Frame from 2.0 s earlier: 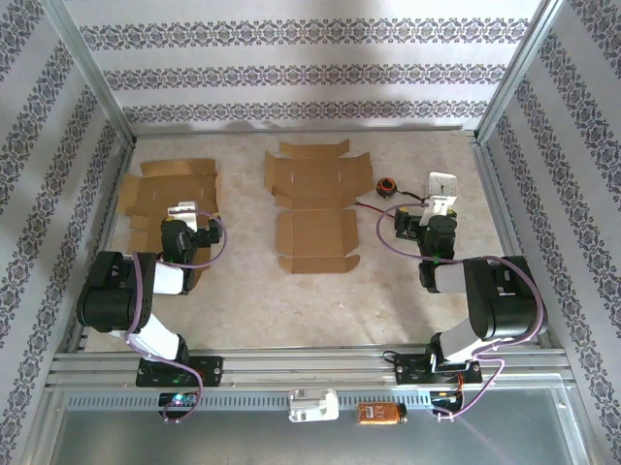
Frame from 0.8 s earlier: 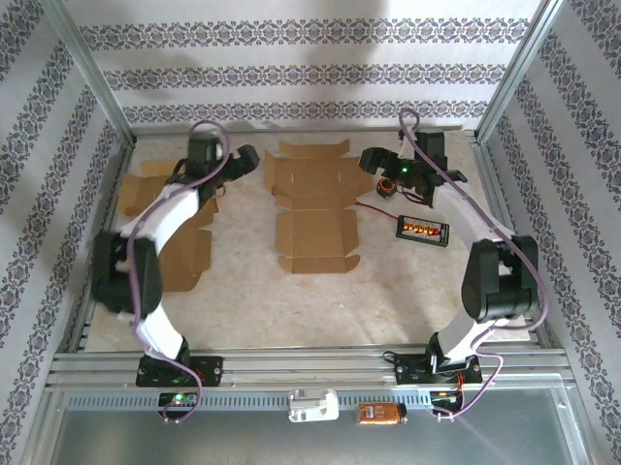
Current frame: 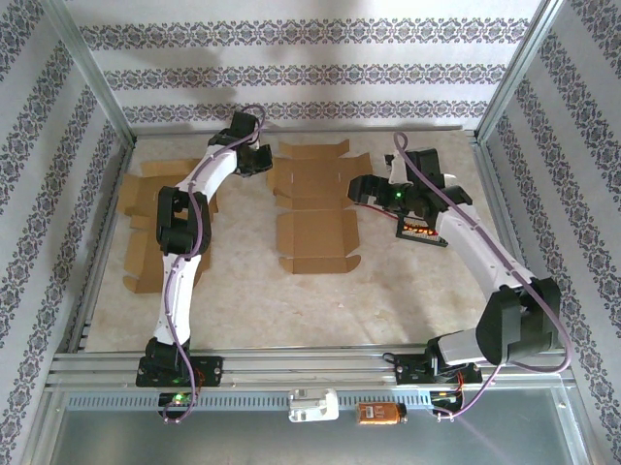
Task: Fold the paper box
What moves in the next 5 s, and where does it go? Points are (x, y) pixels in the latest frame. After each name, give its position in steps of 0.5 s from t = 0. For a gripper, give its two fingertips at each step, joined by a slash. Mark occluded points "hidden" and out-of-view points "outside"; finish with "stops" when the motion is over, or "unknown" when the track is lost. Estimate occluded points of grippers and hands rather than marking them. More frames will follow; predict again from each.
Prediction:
brown cardboard box blank: (319, 204) (311, 213) (311, 209) (312, 205) (311, 204) (311, 204) (309, 203) (308, 202) (319, 213) (315, 224) (312, 229)
robot's left gripper: (268, 167)/(268, 167) (265, 164)/(265, 164) (268, 162)/(268, 162) (270, 157)/(270, 157) (269, 156)/(269, 156) (270, 156)/(270, 156) (267, 154)/(268, 154) (229, 155)/(245, 153) (255, 183)/(263, 170) (271, 188)/(279, 175) (278, 186)/(283, 176)
robot's right gripper: (351, 191)/(377, 200) (358, 170)/(388, 163) (338, 153)/(351, 131) (333, 156)/(336, 147) (334, 156)/(340, 141) (336, 152)/(344, 132) (336, 151)/(336, 151) (322, 144)/(322, 144) (326, 164)/(326, 164) (323, 175)/(323, 175) (327, 180)/(327, 179)

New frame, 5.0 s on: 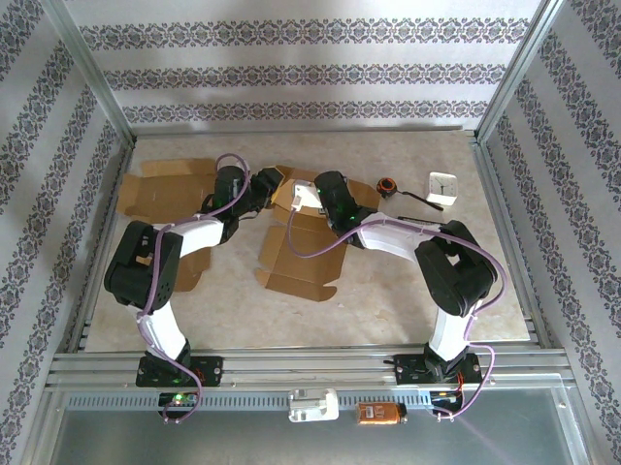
robot's left gripper: (278, 186)/(283, 176) (291, 188)/(296, 179) (289, 186)/(297, 174) (269, 178)/(280, 168) (250, 216)/(263, 215) (262, 221)/(275, 220) (272, 222)/(282, 221) (290, 223)/(299, 223) (290, 220)/(301, 220) (252, 172)/(267, 173) (267, 185)/(275, 186)

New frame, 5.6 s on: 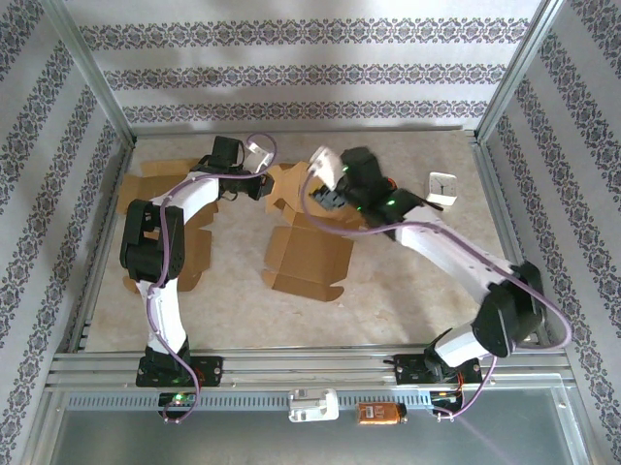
brown cardboard box blank: (317, 228) (320, 227) (321, 227) (314, 231) (308, 234) stops
robot's left gripper: (274, 186)/(274, 186) (280, 185)/(280, 185) (282, 181)/(282, 181) (284, 182)/(284, 182) (292, 195)/(292, 195) (295, 207)/(303, 211) (275, 193)/(290, 203) (241, 154)/(258, 160) (263, 170)/(275, 174) (281, 179)/(289, 183) (289, 190)/(296, 195)
robot's right gripper: (317, 187)/(337, 163) (348, 147)/(366, 151) (343, 174)/(354, 180) (334, 187)/(344, 191) (330, 192)/(339, 195) (327, 193)/(337, 195) (329, 191)/(340, 193) (326, 194)/(337, 195) stops

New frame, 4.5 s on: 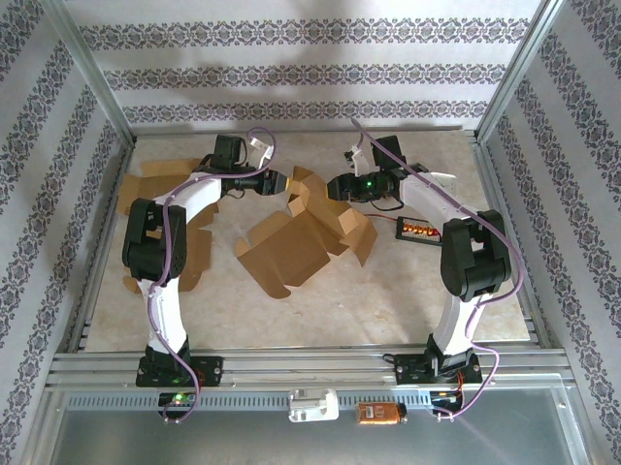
robot's left gripper: (281, 179)/(289, 183) (289, 190)/(296, 195) (288, 191)/(296, 202) (291, 186)/(301, 209) (292, 188)/(299, 214) (293, 179)/(297, 207) (296, 187)/(299, 205) (300, 191)/(302, 208) (301, 195)/(302, 204) (304, 198)/(305, 202) (307, 198)/(309, 203)

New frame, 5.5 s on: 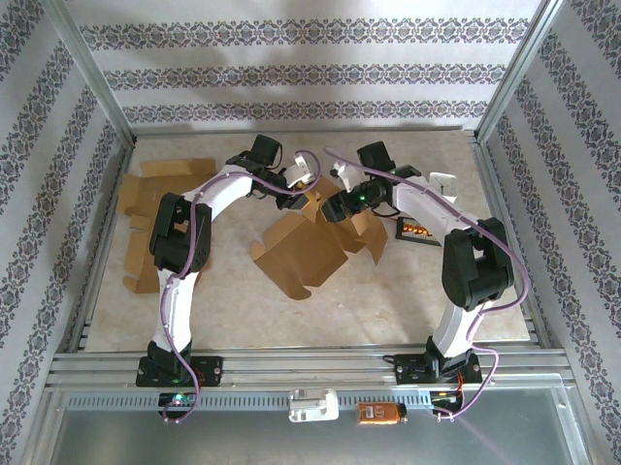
brown cardboard box blank: (317, 236) (317, 236) (314, 234) (312, 233) (312, 232) (311, 230) (309, 232) (307, 234) (305, 236) (305, 238) (304, 241)
robot's left gripper: (307, 197)/(309, 202) (307, 197)/(309, 203) (306, 197)/(310, 206) (309, 198)/(312, 203) (310, 197)/(317, 206) (314, 197)/(316, 199) (315, 190)/(325, 199) (318, 195)/(319, 195) (317, 194)/(318, 195) (311, 194)/(318, 201) (311, 198)/(319, 207)

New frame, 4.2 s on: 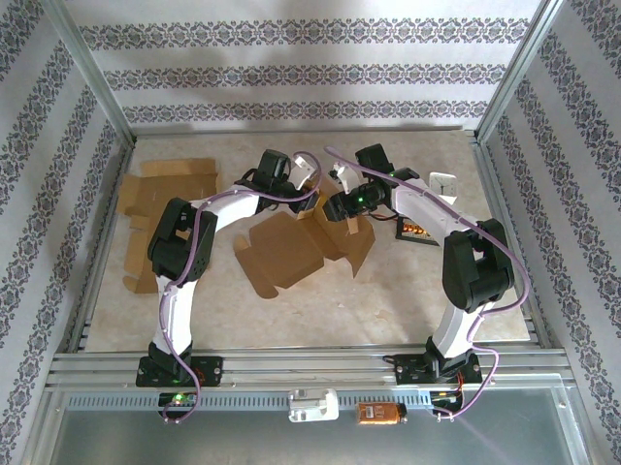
robot's left gripper: (312, 193)/(318, 198) (310, 194)/(317, 202) (308, 201)/(315, 208) (309, 203)/(310, 204) (305, 199)/(311, 205) (303, 199)/(312, 209) (303, 199)/(311, 207) (292, 201)/(308, 214) (289, 204)/(302, 212) (297, 203)/(299, 205) (273, 188)/(299, 201)
robot's right gripper: (325, 214)/(337, 208) (325, 215)/(337, 210) (323, 218)/(335, 212) (323, 216)/(334, 210) (323, 216)/(335, 210) (323, 216)/(335, 210) (323, 216)/(335, 210) (320, 218)/(331, 211) (319, 215)/(330, 208) (318, 211)/(330, 205) (322, 198)/(330, 182)

